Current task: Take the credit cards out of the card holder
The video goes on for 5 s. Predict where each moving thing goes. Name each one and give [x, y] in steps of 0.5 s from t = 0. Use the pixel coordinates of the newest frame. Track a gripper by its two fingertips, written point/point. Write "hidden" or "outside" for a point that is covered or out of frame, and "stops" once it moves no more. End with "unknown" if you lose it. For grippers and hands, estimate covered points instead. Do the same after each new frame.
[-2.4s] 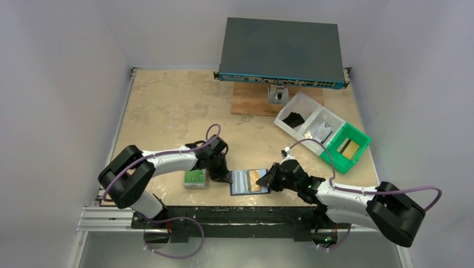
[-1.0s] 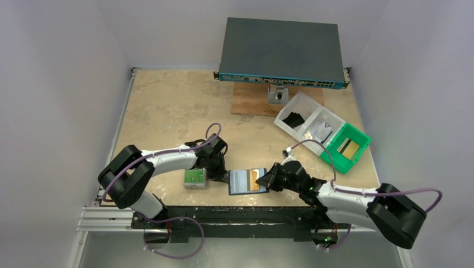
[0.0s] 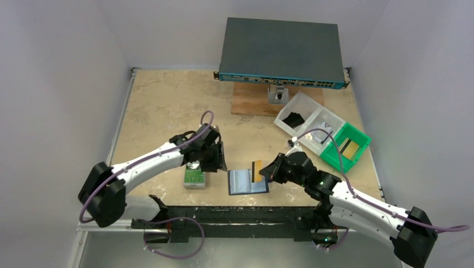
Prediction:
gold credit card: [257, 171] [245, 158] [247, 158] [251, 158] [272, 154] hidden hidden [344, 151] [346, 151] [346, 152] hidden
robot's left gripper: [218, 171]/[226, 169] [233, 159]/[239, 157] [244, 154]/[244, 154] [248, 154]/[248, 154] [232, 158]/[244, 154] [223, 162]/[237, 161] [220, 164]/[235, 163] [217, 166]/[231, 166] [216, 166]/[231, 167] [216, 165]/[231, 166] [211, 165]/[228, 165]
robot's right gripper: [260, 171]/[260, 171] [250, 159]/[250, 159] [248, 161]/[249, 162] [249, 161]/[249, 161] [268, 156]/[268, 156] [305, 141]/[305, 141] [345, 139]/[345, 139] [356, 144]/[356, 144] [350, 146]/[351, 146] [340, 133]/[356, 144] [305, 123]/[327, 133]

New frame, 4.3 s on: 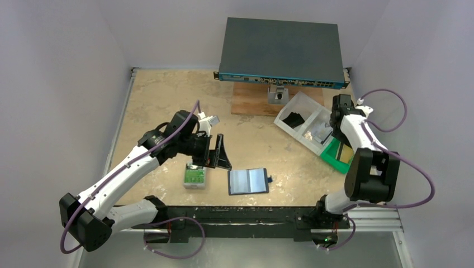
dark blue card holder: [248, 181] [248, 181] [248, 181] [248, 181] [248, 181] [240, 181] [234, 183] stops
robot's left gripper: [217, 166]/[231, 167] [214, 164]/[229, 165] [206, 166]/[224, 166] [202, 171]/[221, 168] [202, 171]/[221, 167] [203, 173]/[222, 169] [217, 177]/[221, 176] [222, 182]/[224, 181] [226, 183]/[226, 183] [228, 180]/[228, 180] [235, 179]/[238, 179]
robot's right gripper: [345, 142]/[353, 147] [319, 121]/[340, 132] [272, 142]/[293, 147] [238, 175]/[254, 173] [237, 181]/[252, 180] [235, 180]/[238, 180] [233, 184]/[233, 184] [233, 184]/[233, 184] [233, 184]/[234, 184] [233, 183]/[240, 183] [243, 178]/[251, 178]

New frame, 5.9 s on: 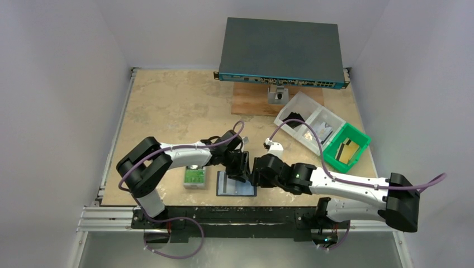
robot's left gripper: [246, 181]/[251, 180] [243, 169]/[250, 169] [216, 165]/[227, 164] [209, 172]/[221, 171] [207, 173]/[219, 171] [207, 173]/[218, 171] [205, 176]/[217, 174] [213, 176]/[218, 175] [222, 183]/[222, 183] [227, 184]/[227, 184] [231, 184]/[231, 184]
robot's right gripper: [250, 178]/[258, 179] [249, 178]/[258, 178] [242, 181]/[254, 180] [230, 183]/[243, 181] [225, 183]/[238, 180] [225, 182]/[238, 179] [223, 184]/[235, 181] [224, 185]/[236, 183] [229, 184]/[239, 183] [230, 182]/[240, 183] [235, 183]/[240, 184]

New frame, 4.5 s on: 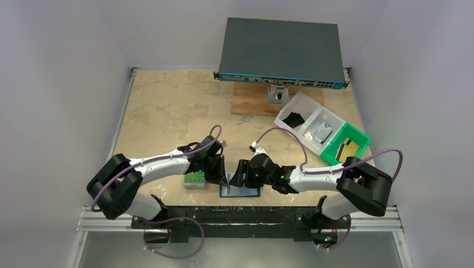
robot's right gripper: [230, 182]/[239, 183] [236, 183]/[240, 184] [236, 183]/[241, 185] [235, 182]/[240, 183] [235, 181]/[240, 183] [236, 184]/[240, 185] [239, 186]/[241, 187] [242, 188]/[243, 189] [243, 189]/[244, 190] stops

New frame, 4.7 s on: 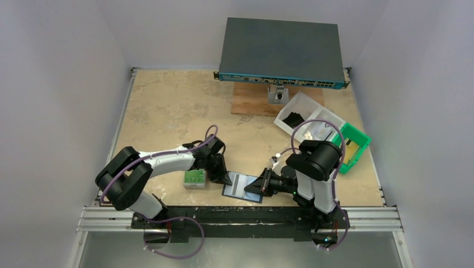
silver credit card: [238, 185] [238, 185] [238, 185] [238, 185] [237, 184] [239, 184] [246, 181] [252, 178] [271, 166] [298, 149] [319, 136]
robot's left gripper: [229, 184]/[229, 184] [229, 184]/[229, 184] [229, 183]/[229, 183] [227, 183]/[227, 183] [226, 183]/[226, 183] [226, 183]/[226, 183] [226, 183]/[226, 183] [220, 176]/[220, 176] [220, 168]/[232, 167] stops
robot's right gripper: [246, 190]/[246, 190] [246, 189]/[246, 189] [246, 188]/[247, 189] [245, 188]/[246, 189] [242, 182]/[243, 182] [245, 183]/[245, 183] [251, 178]/[251, 178] [256, 175]/[256, 175] [263, 159]/[263, 159] [296, 140]/[296, 140] [326, 131]/[326, 131]

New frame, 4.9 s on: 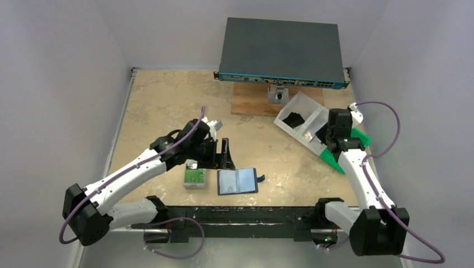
robot's left gripper: [219, 167]/[234, 168] [217, 167]/[232, 168] [216, 168]/[232, 169] [211, 169]/[228, 169] [206, 171]/[224, 170] [198, 172]/[216, 168] [196, 172]/[214, 167] [200, 174]/[216, 170] [216, 177]/[217, 177] [224, 182]/[224, 182] [228, 181]/[228, 181]
robot's right gripper: [321, 132]/[321, 132] [324, 127]/[324, 127] [322, 120]/[331, 129] [274, 132]/[292, 139] [243, 167]/[262, 168] [223, 184]/[237, 180] [223, 185]/[236, 183] [226, 183]/[232, 182] [231, 182]/[231, 182] [228, 180]/[231, 180] [231, 175]/[240, 174]

